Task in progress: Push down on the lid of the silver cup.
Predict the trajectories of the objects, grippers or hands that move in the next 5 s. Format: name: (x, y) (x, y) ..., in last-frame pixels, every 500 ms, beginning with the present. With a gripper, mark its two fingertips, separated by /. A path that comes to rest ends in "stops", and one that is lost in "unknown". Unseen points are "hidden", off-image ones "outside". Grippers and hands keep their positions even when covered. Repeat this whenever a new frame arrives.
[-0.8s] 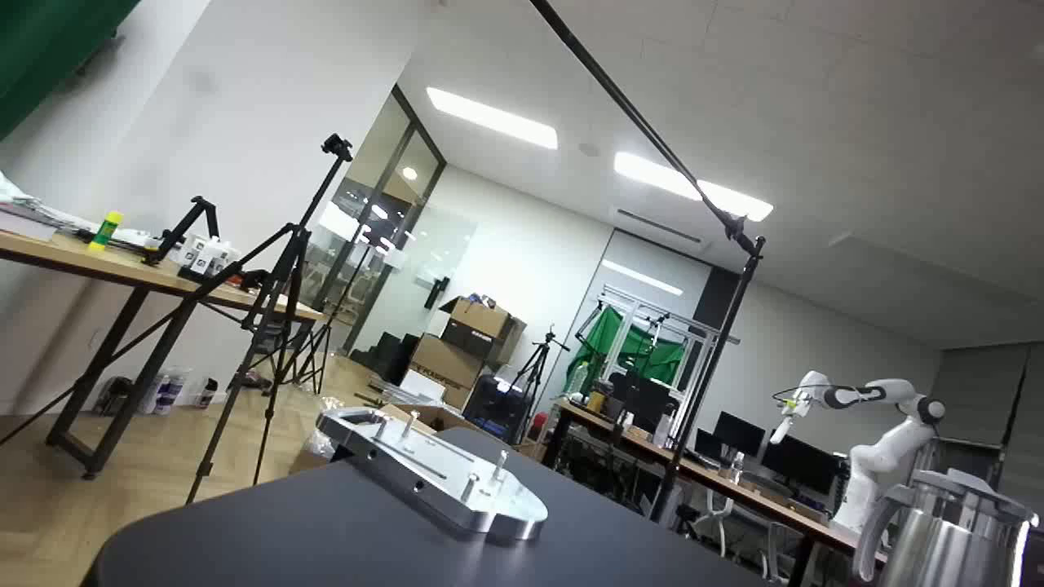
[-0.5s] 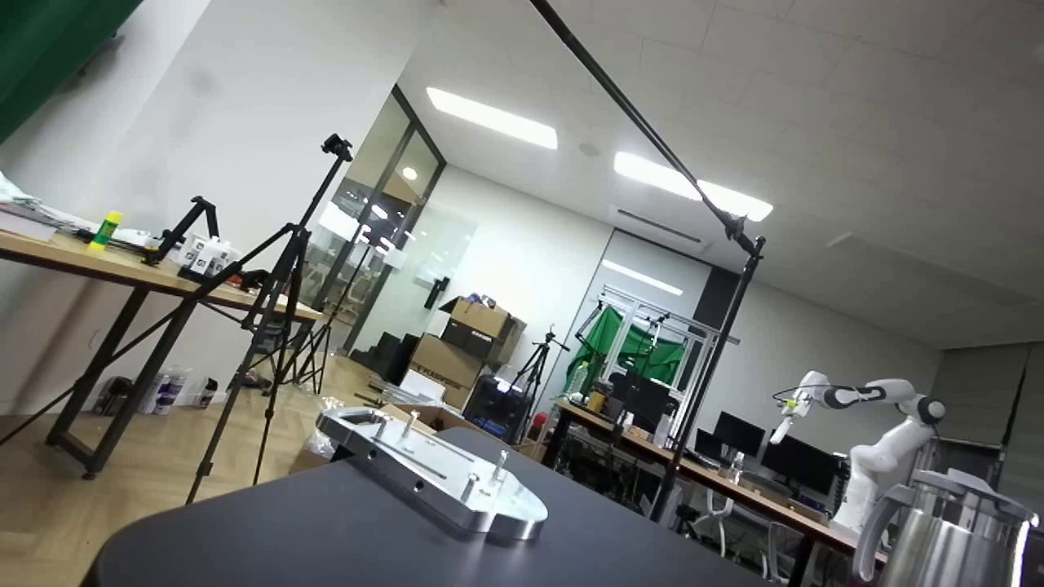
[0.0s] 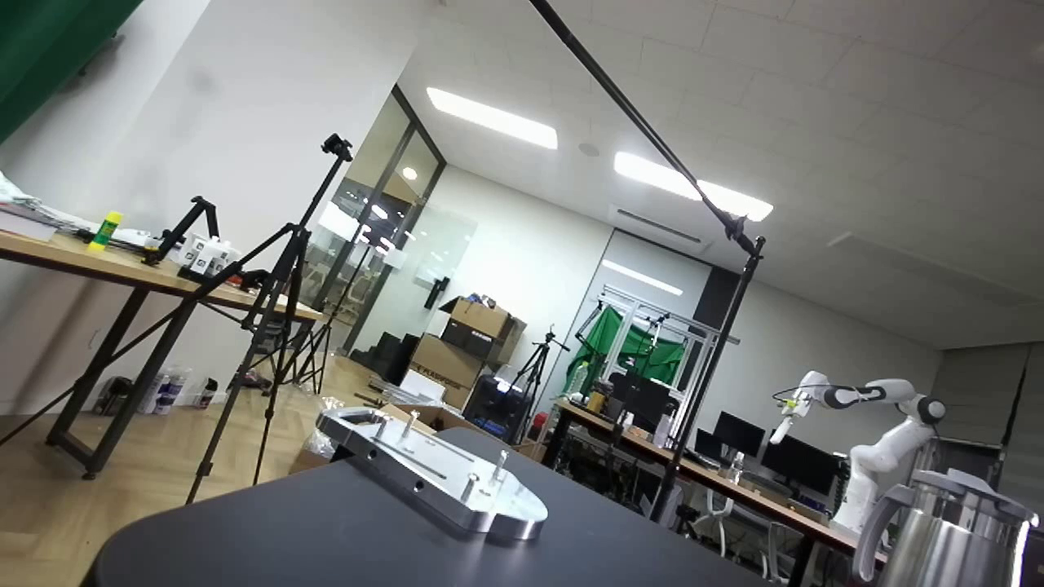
black robot gripper: outside outside outside (1036, 429)/(1042, 432) (1033, 429)/(1041, 432) (988, 449)/(999, 452) (964, 466)/(977, 470) (967, 480)/(980, 483) (974, 485)/(987, 488) (983, 489)/(996, 492) (999, 484)/(1010, 487)

